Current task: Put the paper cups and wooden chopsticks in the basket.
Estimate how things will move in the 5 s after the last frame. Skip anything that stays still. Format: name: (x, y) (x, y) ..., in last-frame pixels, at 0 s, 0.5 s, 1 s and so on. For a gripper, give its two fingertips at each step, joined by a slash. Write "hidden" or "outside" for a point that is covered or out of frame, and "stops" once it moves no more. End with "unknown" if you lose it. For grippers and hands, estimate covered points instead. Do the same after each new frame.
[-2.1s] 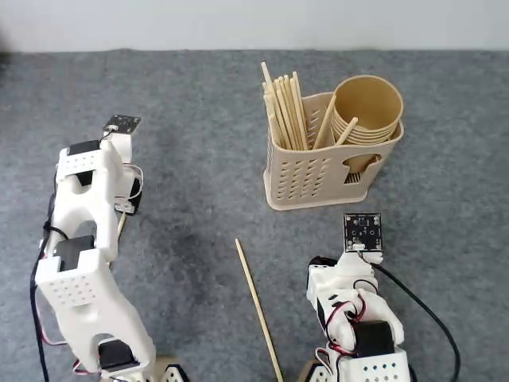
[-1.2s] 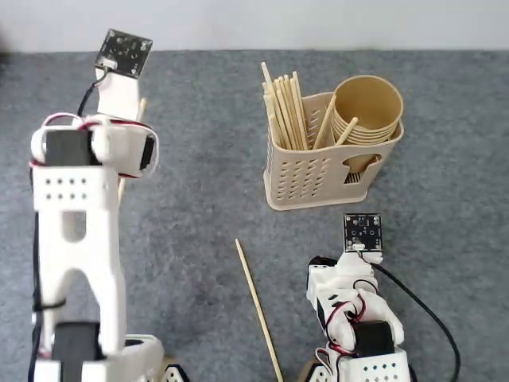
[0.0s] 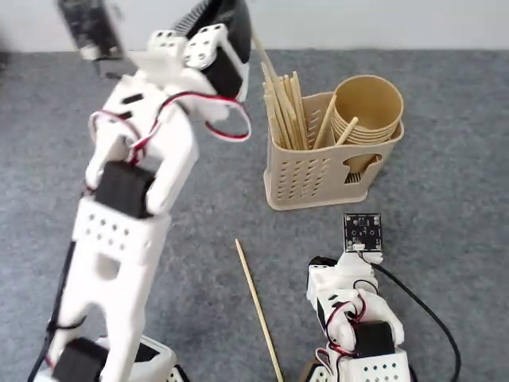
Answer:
wooden chopstick: (259, 47) (269, 78) (282, 132) stops
wooden chopstick: (259, 311) (259, 311) (259, 311) (259, 311) (259, 311) (259, 311) (259, 311) (258, 309) (254, 297) (249, 284) (241, 230)
left gripper: (232, 0)/(241, 0) (247, 19)/(258, 17) (243, 46)/(269, 44) (231, 114)/(255, 115) (219, 182)/(241, 186) (223, 212)/(242, 216) (231, 233)/(247, 236) (236, 247)/(250, 249) (230, 230)/(241, 231) (223, 214)/(232, 213) (204, 161)/(212, 159)

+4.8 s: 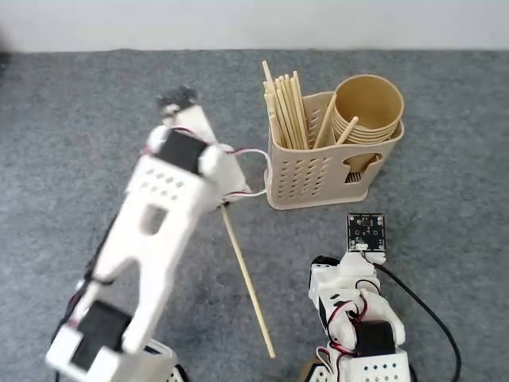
wooden chopstick: (247, 277) (232, 158) (237, 43) (260, 67) (279, 108) (285, 130) stops
wooden chopstick: (280, 116) (280, 116) (280, 116) (280, 116) (280, 116) (280, 116) (280, 116) (280, 118) (282, 125) (283, 128) (282, 130)
left gripper: (219, 204)/(227, 203) (182, 96)/(189, 93) (161, 0)/(170, 0) (219, 7)/(230, 6) (245, 18)/(267, 16) (245, 29)/(267, 29) (242, 41)/(252, 41) (242, 34)/(248, 34) (248, 63)/(254, 62) (243, 53)/(250, 53) (246, 54)/(252, 54)

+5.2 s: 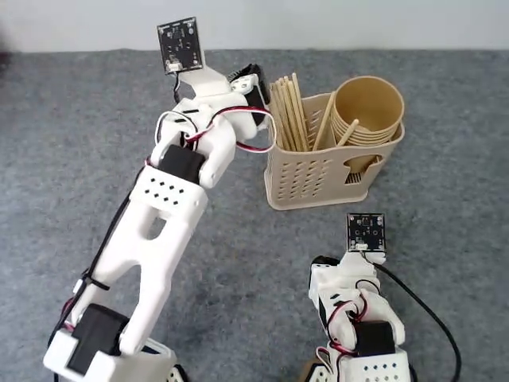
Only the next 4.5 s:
left gripper: (251, 64)/(257, 64) (222, 44)/(229, 43) (178, 66)/(185, 66) (136, 109)/(143, 109) (112, 159)/(120, 159) (132, 195)/(138, 195) (135, 209)/(141, 209) (138, 223)/(144, 223) (142, 239)/(149, 239) (147, 255)/(153, 255)
right gripper: (315, 259)/(321, 256) (315, 259)/(321, 256) (315, 259)/(321, 256) (316, 258)/(322, 256) (322, 258)/(328, 255) (322, 259)/(328, 257) (322, 267)/(327, 265) (321, 275)/(327, 273) stops

